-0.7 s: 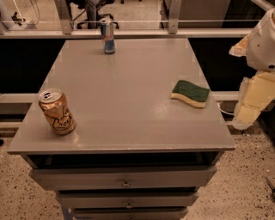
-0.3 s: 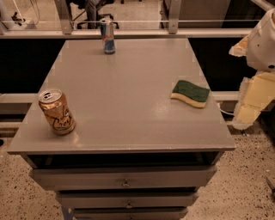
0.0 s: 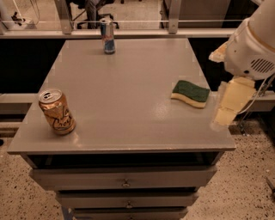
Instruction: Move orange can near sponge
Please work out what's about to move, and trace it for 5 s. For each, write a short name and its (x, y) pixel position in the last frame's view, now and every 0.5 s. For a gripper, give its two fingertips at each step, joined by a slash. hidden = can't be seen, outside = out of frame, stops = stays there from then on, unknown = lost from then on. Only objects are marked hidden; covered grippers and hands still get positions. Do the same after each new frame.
orange can: (57, 112) (57, 112) (57, 112) (57, 112) (57, 112) (57, 112) (57, 112) (57, 111) (61, 103) (71, 91) (84, 78)
robot gripper: (216, 128)/(211, 58) (170, 131)/(167, 66) (130, 134)/(130, 72) (104, 137)/(107, 75) (102, 135)/(107, 74) (82, 134)/(91, 76) (63, 135)/(75, 79) (41, 131)/(55, 86) (41, 117)/(54, 82) (50, 102)/(62, 72) (63, 87)/(75, 59)

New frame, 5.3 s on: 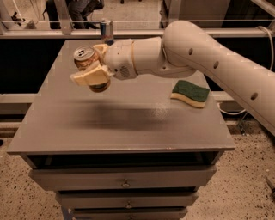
orange can: (92, 69) (122, 55) (150, 44) (167, 44) (179, 49) (186, 51) (187, 55) (188, 60) (189, 64) (190, 68) (190, 68)
robot gripper: (73, 78)/(84, 50) (105, 64)/(115, 37) (133, 52)/(143, 26) (151, 49)/(162, 26) (165, 53)/(174, 33) (171, 53)/(181, 35) (173, 56)/(183, 39) (174, 60)/(185, 45) (174, 66)/(186, 51) (176, 72)/(193, 48) (184, 72)/(209, 39)

